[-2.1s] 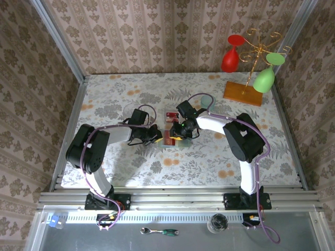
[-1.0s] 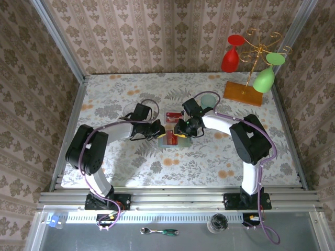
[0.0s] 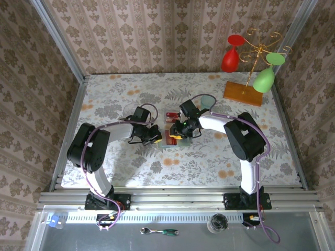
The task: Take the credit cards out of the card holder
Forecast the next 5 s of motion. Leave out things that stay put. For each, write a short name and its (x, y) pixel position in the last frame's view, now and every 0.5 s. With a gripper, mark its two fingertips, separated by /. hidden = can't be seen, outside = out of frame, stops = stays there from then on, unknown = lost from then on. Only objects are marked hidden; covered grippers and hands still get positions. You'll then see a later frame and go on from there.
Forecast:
robot's right gripper: (171, 135)/(174, 137) (170, 135)/(173, 136) (170, 135)/(173, 137) (172, 133)/(176, 134) (173, 133)/(176, 135) (173, 136)/(176, 137) (174, 137)/(175, 137) (178, 135)/(178, 136) (182, 135)/(183, 135) (178, 134)/(179, 135) (180, 134)/(180, 134)

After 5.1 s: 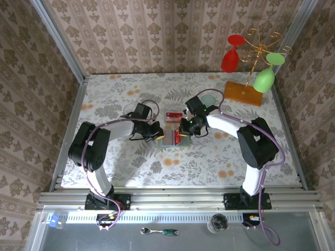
red credit card: (178, 136) (180, 128) (182, 120) (179, 118) (176, 118) stops
robot's left gripper: (163, 136)/(163, 136) (158, 132)/(158, 132) (155, 130)/(155, 130) (151, 130)/(151, 130) (150, 128)/(150, 128) (150, 128)/(151, 128) (156, 128)/(156, 128) (160, 137)/(160, 137) stops
robot's right gripper: (180, 134)/(180, 134) (181, 126)/(181, 126) (183, 118)/(183, 118) (178, 111)/(178, 111) (176, 110)/(176, 110) (177, 111)/(177, 109) (176, 111)/(178, 109) (172, 123)/(175, 122) (169, 128)/(173, 128) (168, 130)/(173, 131) (168, 131)/(173, 132)

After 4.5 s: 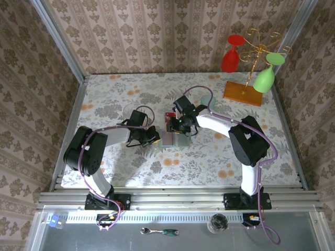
robot's left gripper: (159, 139)/(159, 139) (159, 139)/(159, 139) (159, 139)/(159, 139) (159, 140)/(159, 140) (159, 140)/(159, 140) (159, 140)/(159, 140) (159, 140)/(159, 140) (161, 132)/(162, 132) (166, 136)/(168, 135) (168, 135)/(169, 135) (173, 132)/(174, 131)
robot's right gripper: (168, 130)/(173, 131) (168, 131)/(173, 132) (168, 132)/(172, 133) (165, 133)/(170, 134) (165, 136)/(170, 137) (168, 136)/(172, 137) (171, 136)/(175, 138) (171, 136)/(175, 138) (172, 136)/(176, 138) (172, 136)/(176, 137) (177, 129)/(181, 131)

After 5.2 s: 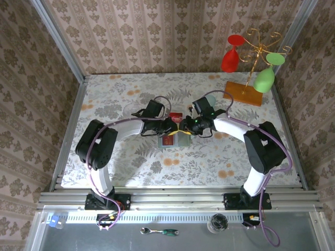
robot's left gripper: (177, 131)/(178, 131) (182, 132)/(184, 131) (175, 130)/(177, 129) (162, 134)/(163, 134) (162, 135)/(162, 135) (161, 138)/(161, 138) (160, 139)/(160, 139) (160, 139)/(160, 139) (160, 139)/(160, 139) (160, 138)/(160, 138) (164, 135)/(164, 135)
robot's right gripper: (180, 129)/(184, 131) (185, 128)/(189, 130) (181, 131)/(185, 132) (171, 133)/(175, 135) (170, 133)/(174, 135) (168, 135)/(172, 137) (169, 137)/(172, 138) (168, 138)/(172, 139) (169, 138)/(173, 139) (170, 136)/(174, 137) (172, 136)/(176, 137)

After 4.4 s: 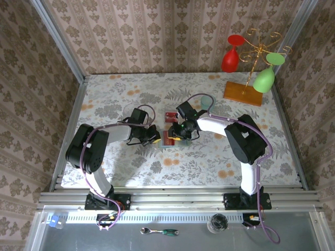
red credit card: (169, 138) (169, 138) (169, 138) (169, 138) (169, 138) (169, 137) (169, 137) (171, 137) (174, 137) stops
robot's right gripper: (170, 137)/(174, 138) (171, 136)/(175, 137) (173, 135)/(177, 136) (171, 135)/(175, 136) (171, 136)/(174, 138) (170, 135)/(173, 136) (171, 135)/(173, 136) (173, 136)/(174, 136) (178, 135)/(179, 135) (179, 134)/(180, 135) (177, 134)/(178, 134)

